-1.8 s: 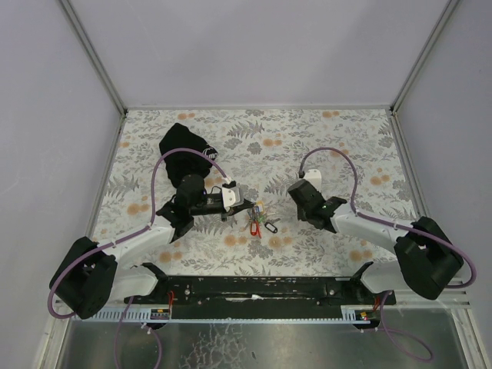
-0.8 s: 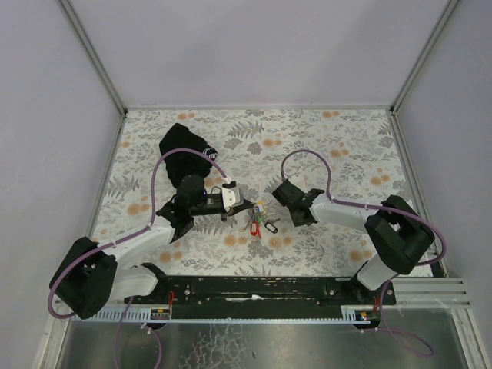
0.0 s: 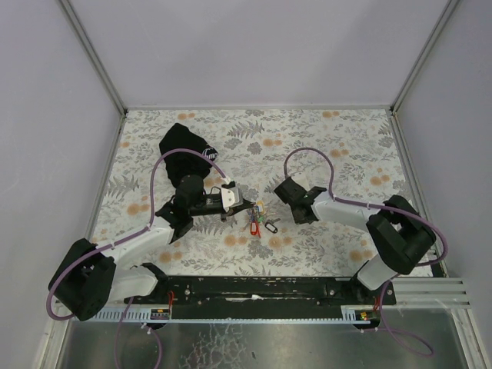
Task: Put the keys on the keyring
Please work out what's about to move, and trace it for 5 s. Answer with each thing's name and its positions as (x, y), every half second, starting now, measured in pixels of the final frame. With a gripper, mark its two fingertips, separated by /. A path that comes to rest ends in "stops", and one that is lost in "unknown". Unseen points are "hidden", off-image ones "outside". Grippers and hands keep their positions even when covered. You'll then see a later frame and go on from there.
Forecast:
key with red tag: hidden hidden hidden hidden (291, 240) (289, 233) (286, 220) (286, 215) stops
robot's right gripper: (307, 217)/(307, 217) (297, 211)/(297, 211) (290, 211)/(290, 211) (289, 205)/(289, 205) (291, 232)/(291, 232) (295, 224)/(295, 224) (291, 210)/(291, 210) (291, 209)/(292, 208) (286, 198)/(296, 196) (289, 209)/(297, 207) (289, 209)/(294, 207)

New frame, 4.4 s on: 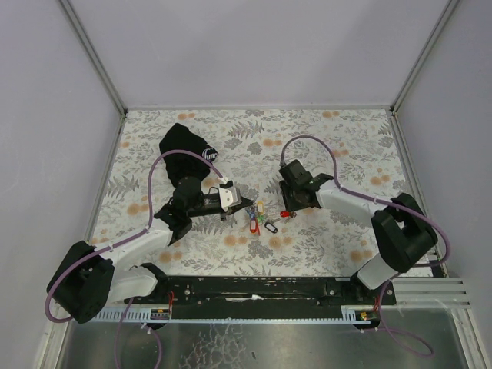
key with red tag: (288, 214) (288, 214) (289, 214) (289, 214) hidden (270, 208) (265, 212) (263, 213) stops
robot's right gripper: (289, 207)/(297, 205) (288, 208)/(294, 206) (292, 210)/(295, 209) (295, 210)/(295, 210) (288, 200)/(288, 200) (275, 199)/(275, 199) (265, 208)/(265, 208) stops

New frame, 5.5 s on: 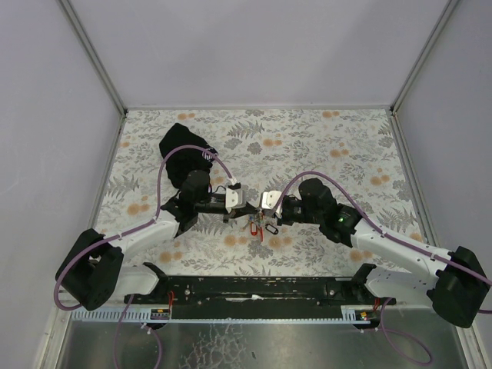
key with red tag: (261, 214) (261, 214) (261, 215) (261, 227) (262, 230) (262, 230) (263, 230) stops
robot's left gripper: (258, 210)/(258, 210) (258, 211)/(258, 211) (258, 212)/(258, 212) (258, 212)/(258, 212) (258, 212)/(258, 212) (260, 211)/(260, 211) (260, 209)/(260, 209) (261, 202)/(261, 202) (259, 205)/(259, 205) (258, 205)/(258, 206) (256, 199)/(257, 203)

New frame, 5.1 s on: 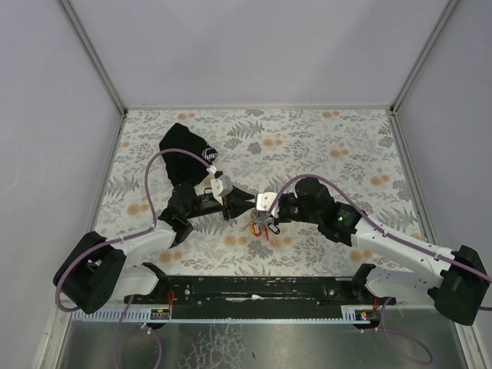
robot's left gripper: (256, 197)/(257, 202) (260, 203)/(261, 208) (261, 206)/(261, 206) (260, 203)/(260, 203) (256, 200)/(256, 200) (255, 197)/(255, 197) (250, 189)/(252, 193) (253, 198)/(255, 204) (251, 191)/(253, 197) (255, 198)/(256, 203) (257, 198)/(259, 202)

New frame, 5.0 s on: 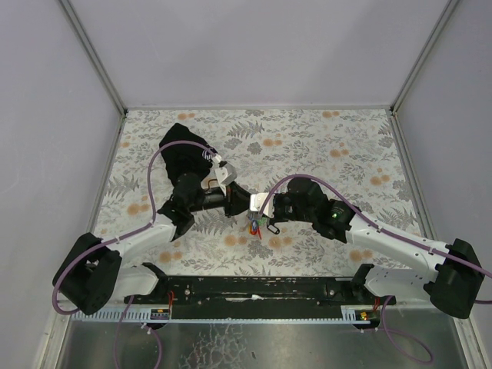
large keyring with colourful tagged keys: (257, 216) (257, 216) (257, 216) (257, 217) (258, 219) (258, 219) (258, 219) (261, 214) (266, 206) (270, 201) (270, 201)
key with red tag: (259, 230) (259, 230) (259, 230) (261, 231) (262, 232) (260, 232) (263, 231) (260, 225) (256, 215) (253, 209) (253, 209)
robot's left gripper: (257, 198)/(259, 202) (258, 200)/(259, 203) (258, 202)/(259, 204) (259, 206)/(259, 206) (258, 207)/(258, 207) (258, 203)/(258, 203) (258, 203)/(258, 203) (256, 199)/(256, 199) (264, 179)/(264, 180) (271, 173)/(276, 175) (209, 166)/(229, 166)
robot's right gripper: (260, 205)/(260, 205) (261, 205)/(261, 205) (261, 205)/(261, 205) (261, 205)/(261, 205) (262, 210)/(262, 210) (261, 210)/(261, 210) (259, 210)/(259, 210) (262, 205)/(262, 203) (275, 211)/(290, 193) (282, 210)/(304, 193) (298, 209)/(324, 198)

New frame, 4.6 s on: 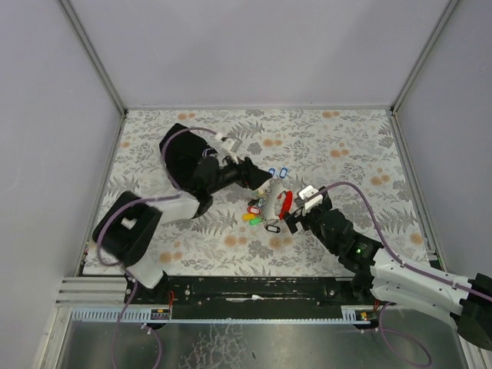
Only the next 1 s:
robot's left gripper: (256, 165)/(269, 171) (196, 170)/(216, 167) (183, 192)/(204, 186)
robot's right gripper: (284, 210)/(307, 193) (303, 206)/(330, 197) (311, 205)/(338, 199)

